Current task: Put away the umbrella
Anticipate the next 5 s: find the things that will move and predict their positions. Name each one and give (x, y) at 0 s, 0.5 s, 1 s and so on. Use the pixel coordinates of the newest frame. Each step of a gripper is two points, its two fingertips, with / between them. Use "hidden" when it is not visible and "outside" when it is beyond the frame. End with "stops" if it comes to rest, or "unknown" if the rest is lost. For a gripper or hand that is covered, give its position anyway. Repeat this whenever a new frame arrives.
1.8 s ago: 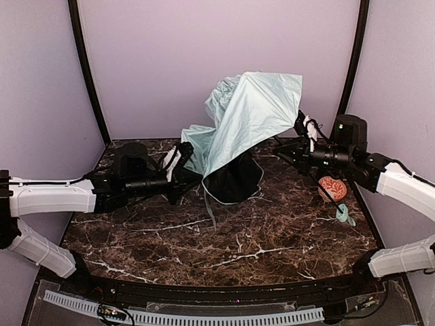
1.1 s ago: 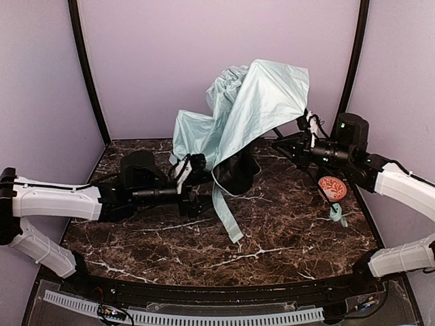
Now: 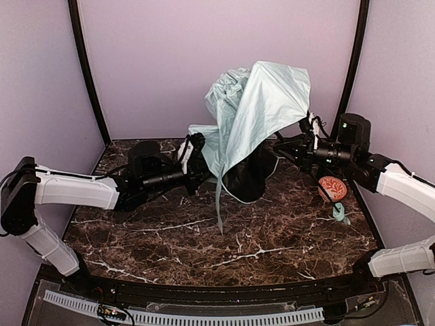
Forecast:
mint green umbrella: (251, 128) (247, 132) (249, 128) (247, 120) (247, 119) (249, 117) (224, 149) (229, 177) (227, 202) (226, 215) (225, 229)
left gripper: (211, 171)/(211, 175) (230, 181)/(230, 189) (197, 179)/(203, 196) (221, 192)/(224, 217) (237, 197)/(237, 217) (219, 206)/(219, 209) (199, 188)/(199, 192) (205, 192)/(205, 196) (209, 195)/(209, 199) (194, 171)/(194, 175) (179, 147)/(179, 152)
right gripper: (274, 145)/(274, 149) (270, 149)/(270, 153) (278, 139)/(278, 143) (280, 126)/(280, 131) (279, 125)/(279, 130) (281, 122)/(281, 126) (263, 161)/(264, 165) (265, 190)/(266, 194) (261, 213)/(262, 217) (256, 227)/(257, 231) (251, 241)/(253, 245)

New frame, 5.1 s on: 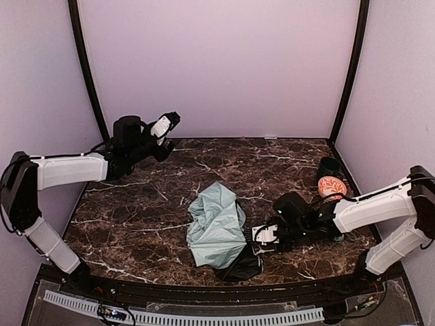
mint green umbrella: (224, 233) (225, 236) (226, 238) (227, 240) (228, 239) (227, 237) (227, 233) (229, 221) (231, 195) (237, 153) (226, 186)
left gripper: (175, 141)/(175, 145) (192, 168)/(190, 176) (210, 196)/(206, 207) (224, 219)/(219, 232) (223, 219)/(217, 232) (221, 214)/(217, 229) (211, 195)/(219, 216) (222, 210)/(219, 230) (221, 212)/(214, 232) (201, 193)/(202, 214) (188, 186)/(197, 208)
right gripper: (250, 244)/(251, 249) (246, 235)/(247, 244) (241, 225)/(243, 240) (234, 221)/(237, 239) (218, 237)/(225, 254) (223, 228)/(227, 245) (256, 198)/(250, 213) (256, 216)/(255, 225) (257, 208)/(259, 213) (260, 173)/(261, 178) (253, 197)/(254, 203)

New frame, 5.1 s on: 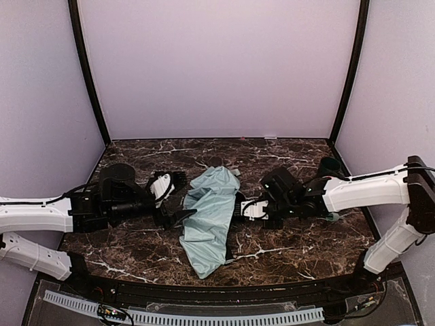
mint green umbrella: (217, 217) (218, 228) (218, 236) (218, 237) (217, 238) (216, 235) (215, 232) (215, 228) (217, 225) (218, 223) (219, 221)
left gripper: (189, 188)/(197, 211) (203, 207)/(204, 231) (213, 216)/(209, 240) (215, 208)/(213, 232) (214, 203)/(215, 224) (211, 203)/(212, 217) (209, 203)/(210, 211) (207, 205)/(207, 209) (206, 212)/(205, 216) stops
right gripper: (247, 219)/(249, 225) (247, 212)/(248, 226) (236, 204)/(238, 219) (218, 201)/(221, 207) (216, 205)/(219, 210) (212, 208)/(216, 212) (209, 210)/(212, 215) (212, 209)/(214, 213) (227, 199)/(226, 205) (228, 206)/(228, 219) (220, 211)/(222, 223)

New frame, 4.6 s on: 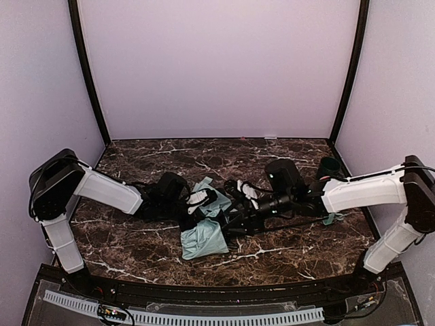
left gripper: (206, 215)/(204, 219) (206, 213)/(203, 218) (204, 208)/(203, 214) (195, 182)/(199, 191) (205, 207)/(205, 222) (213, 233)/(207, 249) (217, 227)/(212, 243) (217, 223)/(214, 239) (217, 224)/(213, 239) (216, 223)/(212, 240) (196, 210)/(198, 229)
right gripper: (224, 213)/(226, 230) (218, 211)/(220, 221) (215, 217)/(217, 221) (215, 217)/(217, 221) (215, 214)/(218, 219) (215, 213)/(218, 219) (223, 211)/(225, 218) (236, 206)/(235, 222) (221, 227)/(224, 242) (213, 232)/(218, 246) (214, 225)/(217, 242)

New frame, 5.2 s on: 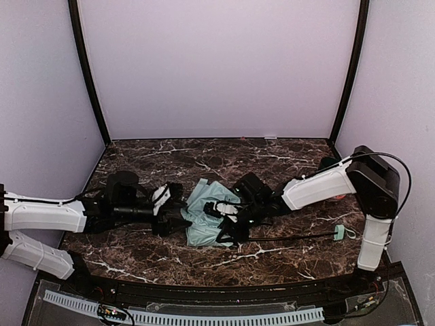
mint green umbrella: (221, 217) (223, 225) (224, 226) (225, 225) (225, 224) (225, 224) (224, 222) (224, 220) (224, 218) (226, 221) (227, 224)
left gripper: (187, 203)/(192, 223) (207, 237)/(204, 255) (215, 239)/(208, 257) (216, 234)/(209, 251) (217, 228)/(211, 245) (217, 228)/(210, 245) (206, 216)/(204, 233) (195, 203)/(198, 220) (178, 181)/(187, 205) (198, 218)/(199, 245) (213, 238)/(208, 259)
right gripper: (215, 223)/(217, 240) (219, 229)/(220, 244) (220, 230)/(223, 245) (218, 234)/(223, 249) (217, 238)/(222, 254) (211, 241)/(215, 255) (210, 235)/(214, 250) (209, 228)/(213, 244) (210, 223)/(213, 239) (215, 224)/(216, 240) (217, 225)/(218, 241)

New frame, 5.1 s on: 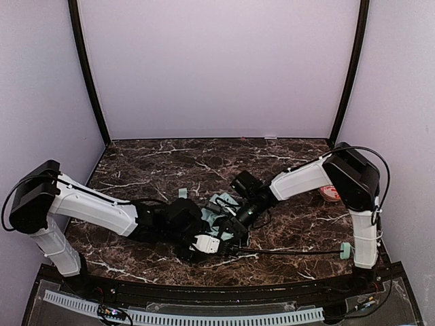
left gripper: (215, 239)/(209, 258) (222, 237)/(211, 252) (222, 229)/(214, 246) (218, 231)/(212, 248) (216, 236)/(209, 253) (215, 235)/(207, 253) (205, 223)/(202, 241) (200, 211)/(202, 231) (214, 233)/(209, 250) (213, 238)/(206, 256) (213, 239)/(205, 257)
right gripper: (217, 225)/(219, 240) (226, 221)/(229, 234) (250, 205)/(248, 212) (237, 226)/(236, 244) (218, 244)/(220, 260) (211, 245)/(215, 259) (209, 235)/(213, 250) (212, 223)/(214, 238) (217, 220)/(220, 232) stops

